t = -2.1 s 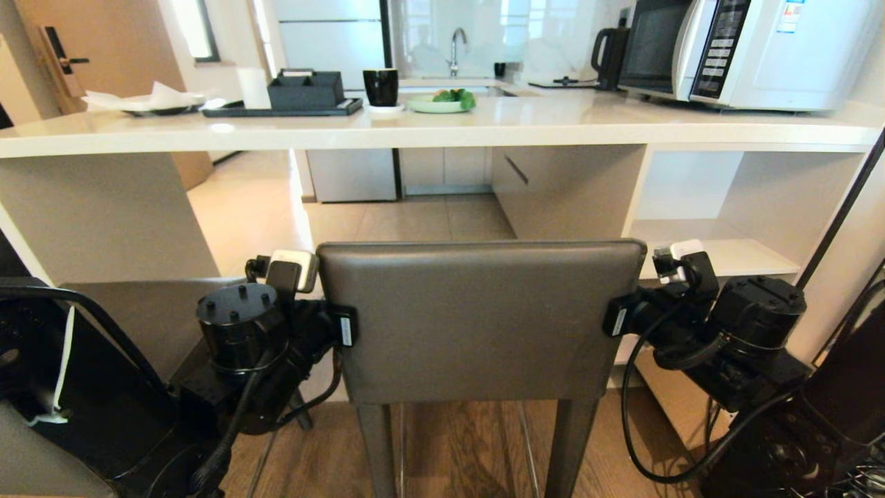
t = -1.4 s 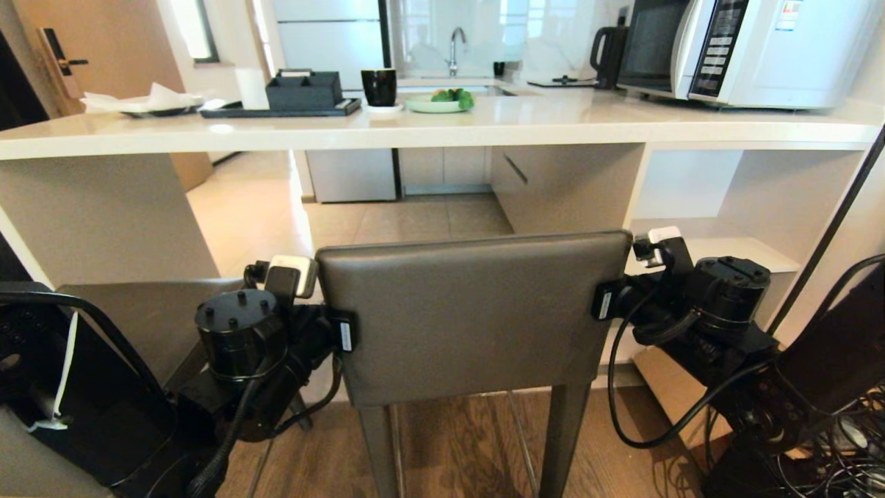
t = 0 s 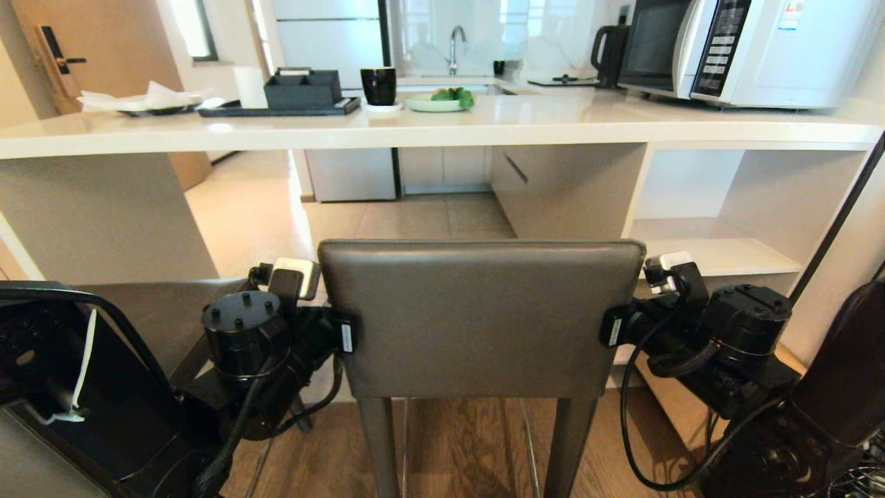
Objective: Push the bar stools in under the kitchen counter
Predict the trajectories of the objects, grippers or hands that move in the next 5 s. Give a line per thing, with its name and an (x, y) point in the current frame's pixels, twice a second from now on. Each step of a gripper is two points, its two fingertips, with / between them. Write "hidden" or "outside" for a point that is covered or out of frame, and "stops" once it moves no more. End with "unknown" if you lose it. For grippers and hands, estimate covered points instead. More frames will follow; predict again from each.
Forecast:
dark grey leather bar stool: (127, 387) (117, 405) (104, 424) (86, 446) (80, 458) (77, 465) stops
robot's left gripper: (366, 293)/(368, 293) (367, 292)/(369, 293) (369, 293)/(371, 293) (371, 293)/(373, 293) (372, 296)/(374, 296) (334, 301)/(336, 301) (294, 310)/(296, 311) (264, 306)/(267, 306) (93, 262)/(96, 261) outside outside
robot's right gripper: (591, 276)/(592, 276) (589, 273)/(590, 272) (590, 273)/(591, 273) (589, 273)/(591, 272) (590, 274)/(591, 273) (618, 276)/(619, 276) (665, 278)/(666, 278) (714, 298)/(715, 298) (787, 306)/(788, 306) (866, 318)/(868, 318) outside

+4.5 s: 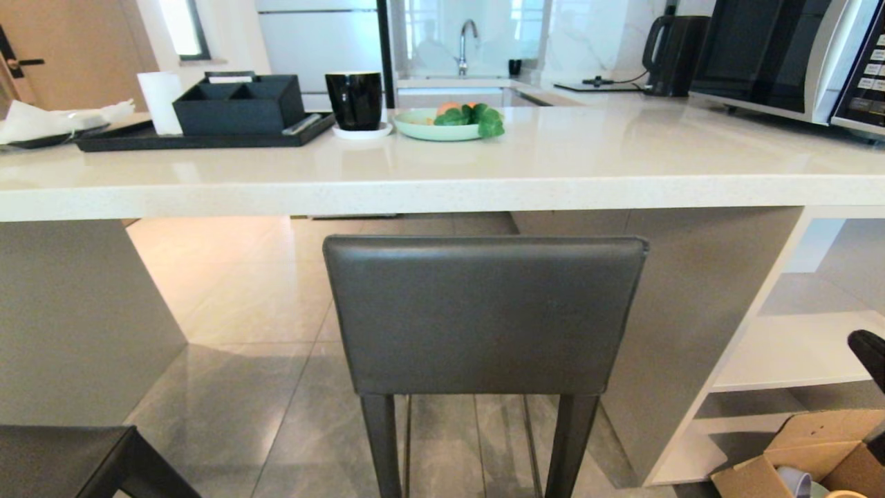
dark grey leather bar stool: (483, 350) (483, 350) (483, 350) (483, 350) (483, 350) (483, 350) (480, 343) (472, 314) (466, 286) (461, 264) (458, 253)
dark grey leather bar stool: (77, 465) (77, 465) (77, 465) (77, 465) (77, 465) (78, 464) (86, 455) (106, 426) (119, 403) (130, 386) (138, 379)
robot's left gripper: outside outside outside (28, 495)/(31, 497) outside stops
robot's right gripper: (860, 315)/(862, 315) outside outside outside outside stops

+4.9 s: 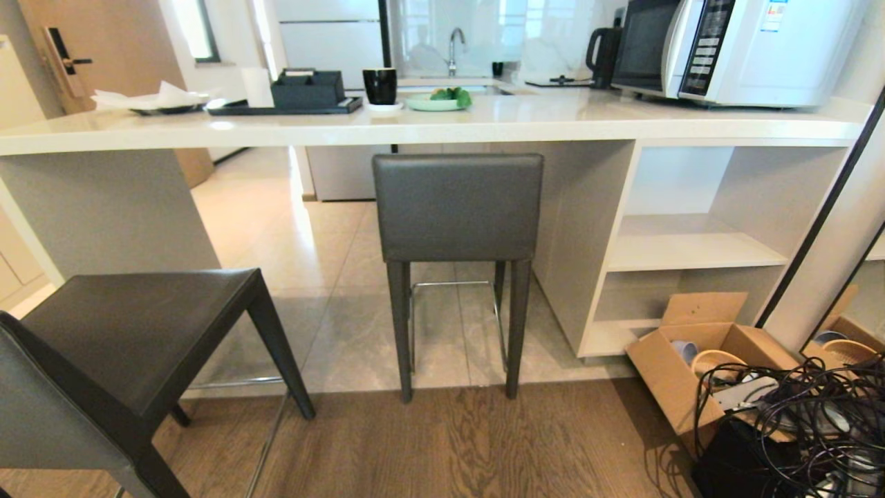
dark grey leather bar stool: (458, 253) (468, 253) (500, 253) (528, 251) (537, 244) (539, 238) (534, 235) (559, 235) (590, 235) (619, 235) (640, 235)
dark grey leather bar stool: (138, 379) (143, 379) (158, 380) (174, 380) (186, 374) (193, 369) (194, 367) (225, 369) (293, 369) (370, 369) (420, 368)

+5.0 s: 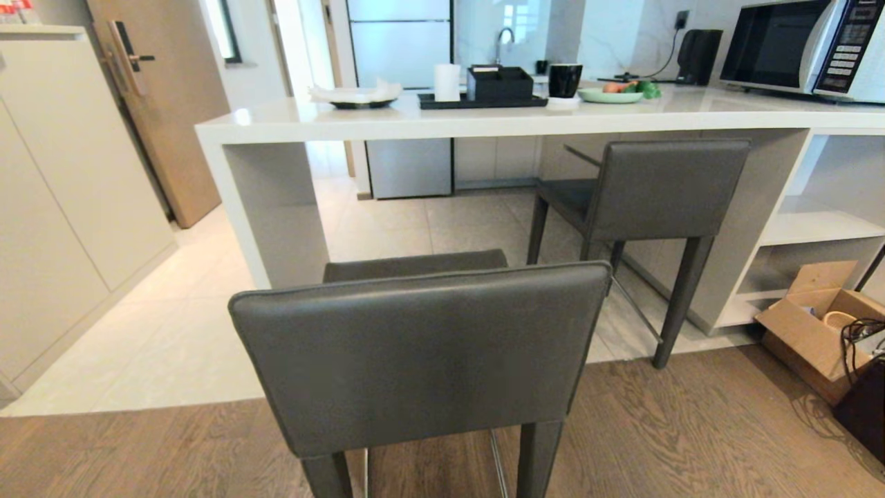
dark grey leather bar stool: (420, 368) (420, 368) (420, 368) (420, 368) (422, 367) (430, 365) (432, 363) (436, 356) (445, 348) (441, 342) (438, 337)
robot's left gripper: outside outside (122, 328)/(125, 328) (221, 312)/(223, 312) (286, 306)/(289, 306) (295, 308)/(298, 308) (297, 307)/(299, 307) (312, 296)/(315, 296) (343, 275)/(345, 275) (337, 291)/(339, 291) (338, 271)/(340, 271)
robot's right gripper: outside outside (849, 325)/(850, 325) (694, 253)/(696, 253) (631, 261)/(633, 261) (596, 273)/(598, 272) (582, 272)/(584, 272) (574, 265)/(576, 265) (570, 264)/(571, 263) (550, 245)/(551, 245) (546, 248)/(547, 247)

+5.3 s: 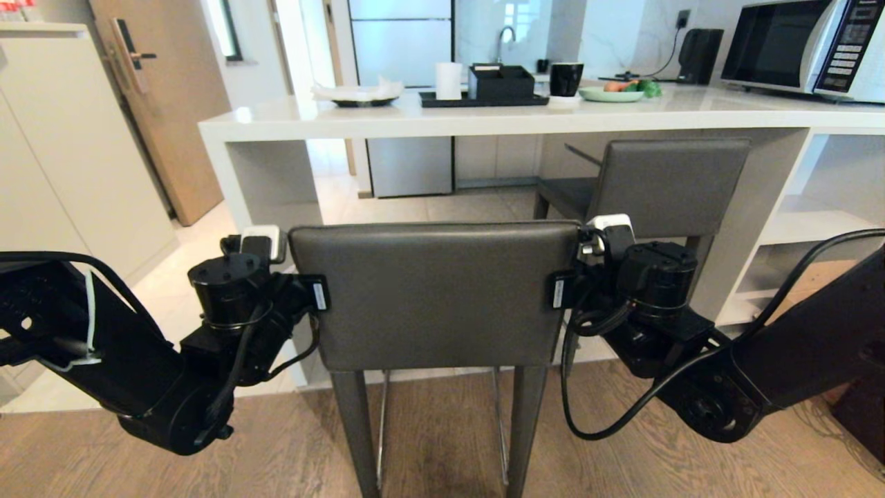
dark grey leather bar stool: (640, 235) (640, 235) (645, 239) (660, 252) (685, 274) (711, 297) (729, 318) (738, 329) stops
dark grey leather bar stool: (436, 333) (436, 333) (437, 333) (437, 333) (436, 333) (436, 333) (436, 333) (433, 334) (421, 334) (402, 334) (395, 336)
robot's left gripper: (342, 265)/(344, 265) (340, 277)/(342, 277) (338, 277)/(340, 277) (338, 276)/(340, 276) (338, 276)/(340, 277) (337, 274)/(339, 275) (337, 276)/(339, 276) (334, 275)/(336, 276) (326, 272)/(328, 272) (303, 265)/(305, 265) (297, 268)/(299, 268)
robot's right gripper: (547, 251)/(548, 251) (554, 242)/(555, 242) (555, 241)/(556, 241) (554, 240)/(556, 240) (554, 239)/(556, 239) (553, 237)/(554, 237) (552, 242)/(553, 242) (547, 254)/(548, 254) (531, 246)/(532, 245) (505, 254)/(506, 254) (503, 256)/(504, 256)

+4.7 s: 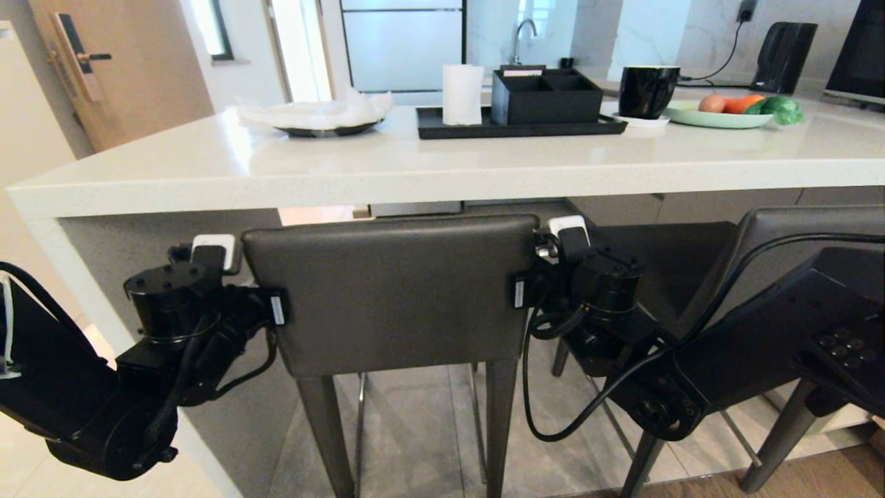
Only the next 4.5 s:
robot's left gripper: (301, 268)/(303, 268) (297, 268)/(299, 269) (282, 272)/(284, 272) (249, 281)/(251, 281) (198, 291)/(200, 291) (117, 312)/(120, 312) outside outside outside outside
robot's right gripper: (504, 255)/(505, 255) (503, 257)/(504, 257) (524, 258)/(525, 257) (562, 254)/(564, 253) (636, 252)/(637, 252) (827, 253)/(829, 253) outside outside outside outside

